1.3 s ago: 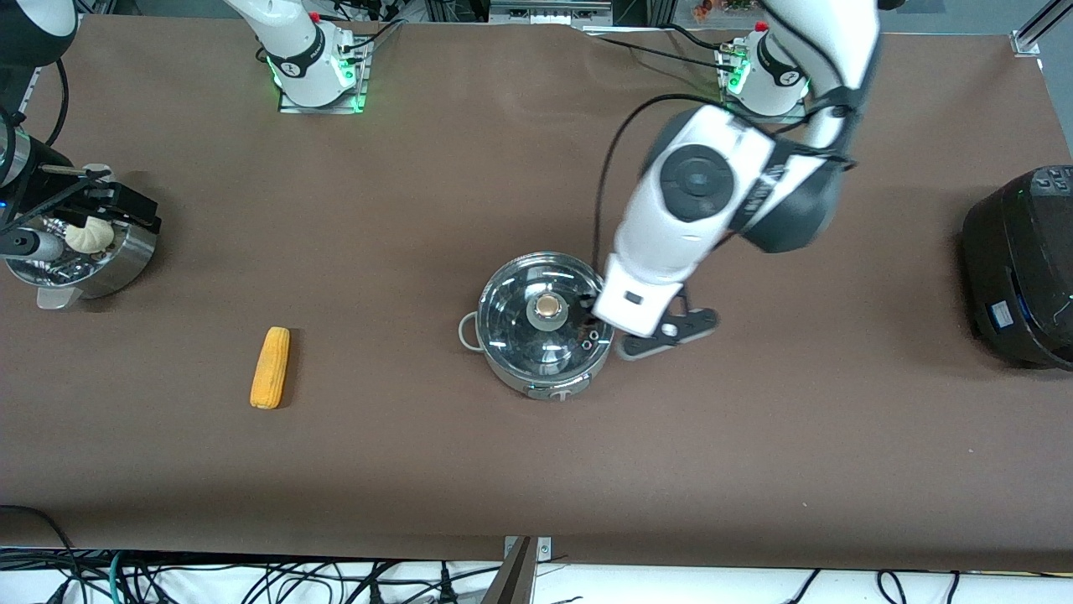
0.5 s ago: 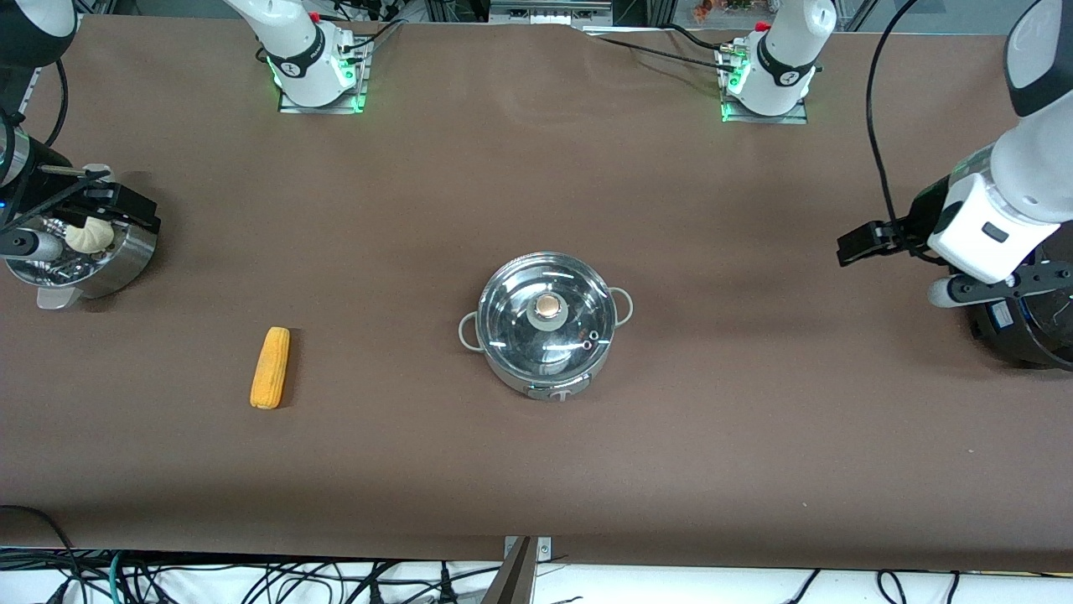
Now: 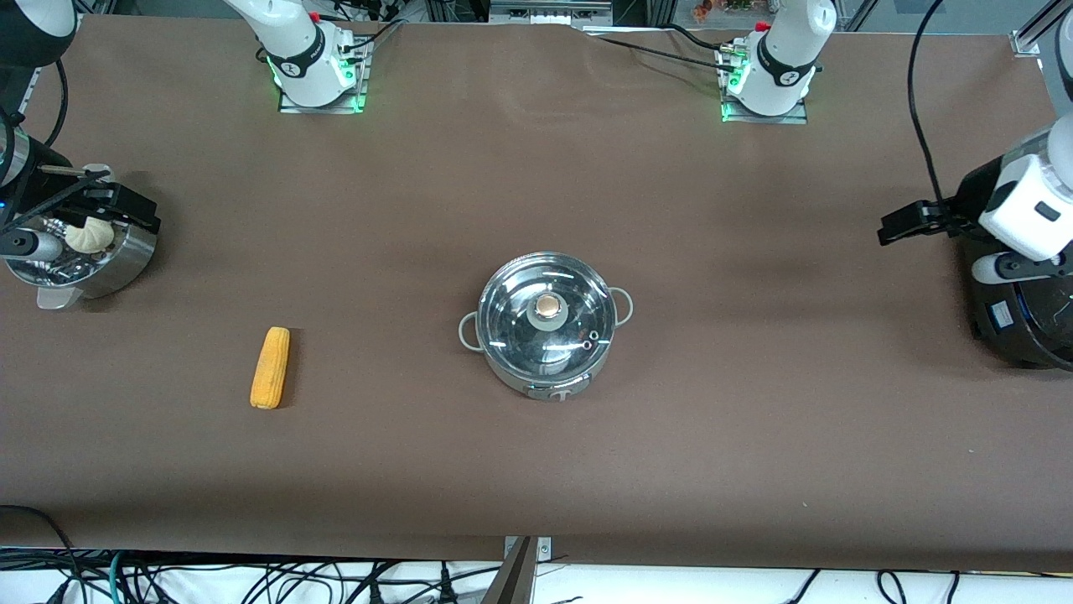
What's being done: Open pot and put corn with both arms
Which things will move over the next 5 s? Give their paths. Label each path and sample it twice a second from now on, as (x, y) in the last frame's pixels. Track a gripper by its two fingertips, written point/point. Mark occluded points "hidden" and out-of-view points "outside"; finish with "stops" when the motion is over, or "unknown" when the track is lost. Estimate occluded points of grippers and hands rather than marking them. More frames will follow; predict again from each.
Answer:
robot's left gripper: (880, 237)/(943, 230) (896, 230)/(960, 224) (900, 225)/(964, 219) (908, 224)/(973, 219) (905, 224)/(971, 219) (900, 222)/(965, 217) (890, 221)/(956, 217) (815, 219)/(876, 214) (683, 251)/(742, 246) (570, 274)/(623, 267) (521, 300)/(571, 290)

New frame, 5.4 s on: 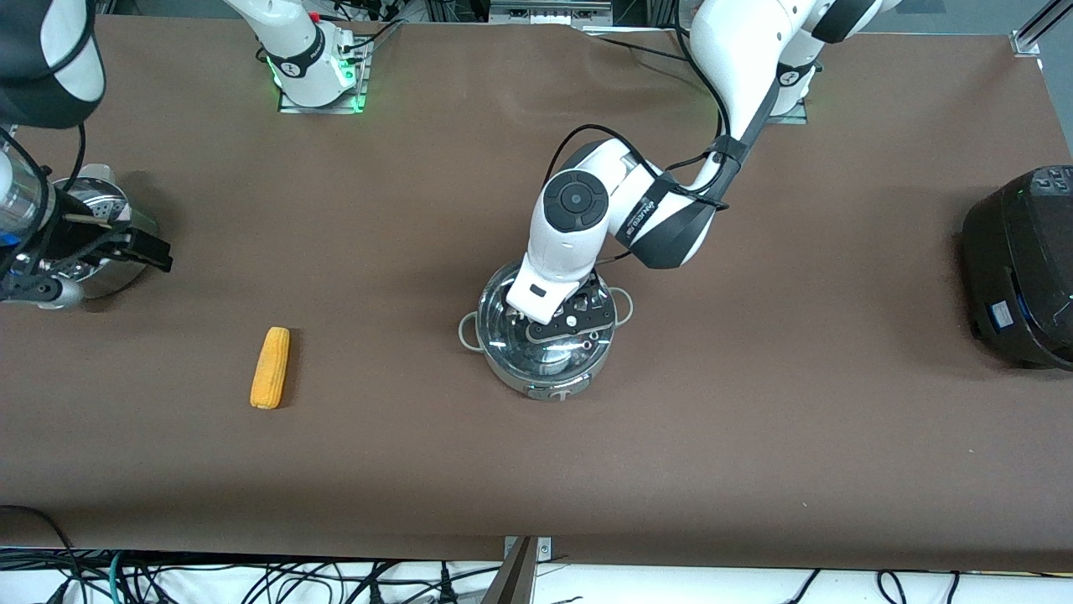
yellow corn cob: (270, 367) (270, 367) (270, 367) (270, 367) (270, 367) (270, 367) (267, 366) (261, 363) (254, 360) (255, 330) (352, 310)
glass pot lid with knob: (547, 315) (547, 315) (547, 315) (556, 311) (610, 309) (705, 309) (766, 304) (782, 306) (798, 307) stops
robot's left gripper: (520, 313)/(570, 302) (526, 317)/(564, 309) (533, 317)/(559, 312) (536, 314)/(562, 308) (584, 288)/(613, 281) (693, 315)/(724, 312) (791, 296)/(822, 298) (817, 297)/(844, 299) (794, 306)/(817, 307) (789, 310)/(828, 312) (828, 312)/(878, 313)
robot's right gripper: (101, 260)/(165, 266) (114, 300)/(173, 308) (166, 342)/(218, 348) (193, 356)/(240, 362) (214, 364)/(258, 370) (230, 369)/(274, 374) (238, 370)/(280, 375) (258, 371)/(279, 372) (246, 365)/(261, 366) (233, 337)/(251, 336) (344, 315)/(363, 313)

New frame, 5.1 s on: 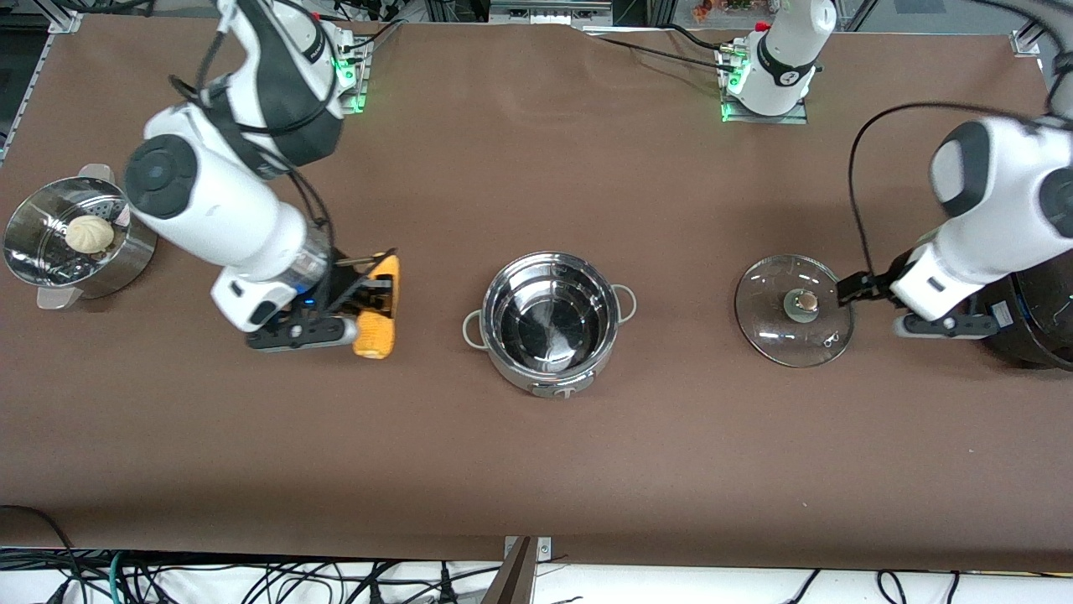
yellow corn cob: (379, 307) (500, 302) (543, 305) (548, 309) (547, 319) (542, 327) stops
robot's left gripper: (843, 300)/(897, 301) (945, 262)/(1011, 259) (1000, 233)/outside (972, 209)/(1043, 204) stops
robot's right gripper: (371, 315)/(390, 313) (488, 309)/(506, 307) (535, 311)/(551, 309) (541, 315)/(557, 313) (528, 317)/(562, 314) (494, 310)/(545, 306) (385, 296)/(444, 296) (212, 295)/(279, 297) (135, 280)/(204, 288) (74, 261)/(133, 274) (61, 203)/(128, 211)

